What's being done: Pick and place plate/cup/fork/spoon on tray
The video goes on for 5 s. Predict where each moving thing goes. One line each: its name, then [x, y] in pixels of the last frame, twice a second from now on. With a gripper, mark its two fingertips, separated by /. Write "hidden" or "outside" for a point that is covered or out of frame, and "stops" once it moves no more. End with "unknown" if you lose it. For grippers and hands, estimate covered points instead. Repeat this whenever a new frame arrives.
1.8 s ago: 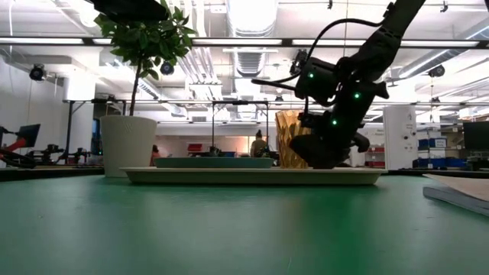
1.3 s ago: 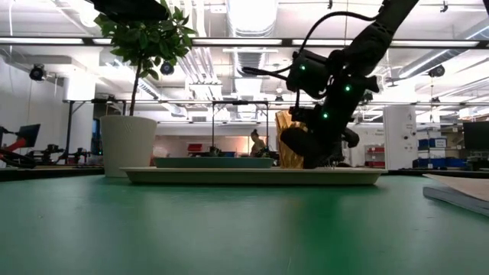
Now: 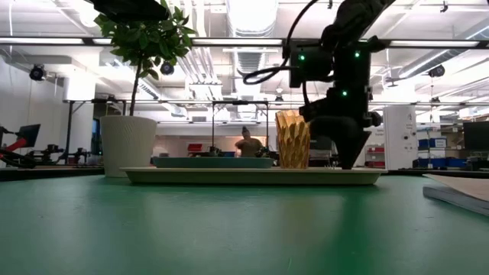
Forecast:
robot's right gripper: [346, 171]/[346, 171] [339, 165]/[339, 165] [339, 171]/[339, 171] [339, 177]/[339, 177] [336, 169]/[336, 169] [326, 165]/[326, 165] [319, 178]/[319, 178] [333, 162]/[333, 162] [318, 159]/[318, 159] [308, 164]/[308, 164] [316, 170]/[316, 170]

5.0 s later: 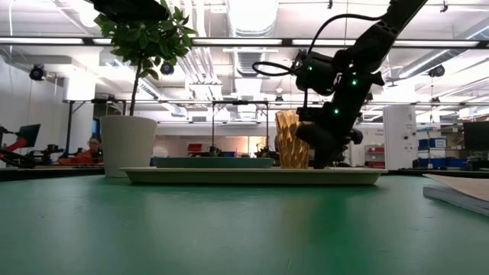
robot's right gripper: [316, 170]/[316, 170] [318, 171]/[318, 171] [316, 171]/[317, 171] [316, 171]/[316, 171] [315, 172]/[315, 172] [317, 164]/[317, 164] [339, 173]/[339, 173] [336, 174]/[336, 174] [330, 173]/[330, 173] [334, 166]/[334, 166] [343, 173]/[343, 173]

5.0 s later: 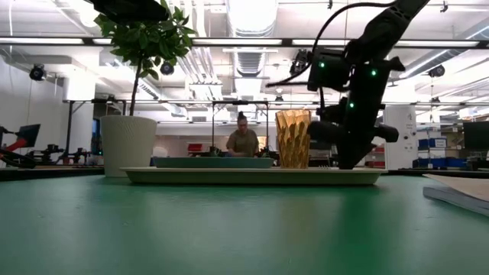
robot's left gripper: [165, 12]/[163, 8] [165, 12]/[163, 8] [165, 12]/[163, 8] [165, 12]/[163, 8] [165, 12]/[163, 8] [192, 58]/[192, 58] [243, 106]/[243, 106] [249, 137]/[249, 137] [243, 147]/[243, 147] [240, 158]/[240, 158] [240, 158]/[240, 158]
robot's right gripper: [343, 173]/[343, 173] [339, 179]/[339, 179] [344, 182]/[344, 182] [343, 174]/[343, 174] [352, 174]/[352, 174] [350, 150]/[350, 150] [350, 129]/[350, 129] [355, 152]/[355, 152] [359, 176]/[359, 176] [356, 182]/[356, 182] [342, 180]/[342, 180]

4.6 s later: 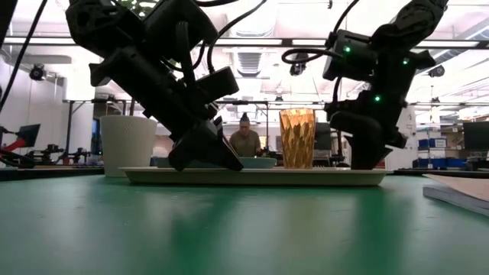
robot's left gripper: [240, 158]/[240, 158] [240, 157]/[240, 157] [237, 100]/[237, 100] [176, 35]/[176, 35] [149, 18]/[149, 18] [150, 21]/[150, 21] [148, 34]/[148, 34] [132, 36]/[132, 36] [120, 48]/[120, 48] [120, 48]/[120, 48] [123, 58]/[123, 58]
robot's right gripper: [354, 182]/[354, 182] [343, 177]/[343, 177] [336, 132]/[336, 132] [348, 100]/[348, 100] [394, 155]/[394, 155] [386, 176]/[386, 176] [384, 165]/[384, 165] [371, 122]/[371, 122] [372, 68]/[372, 68] [389, 55]/[389, 55] [390, 67]/[390, 67]

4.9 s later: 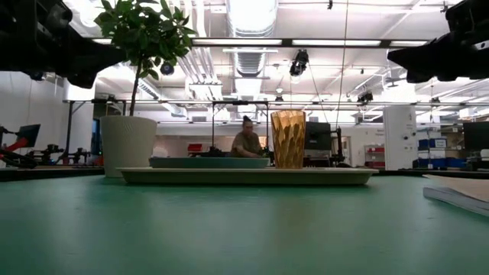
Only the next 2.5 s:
robot's left gripper: [123, 56]/[123, 56] [126, 70]/[126, 70] [128, 85]/[128, 85] [128, 100]/[128, 100] [128, 116]/[128, 116] [126, 132]/[126, 132]

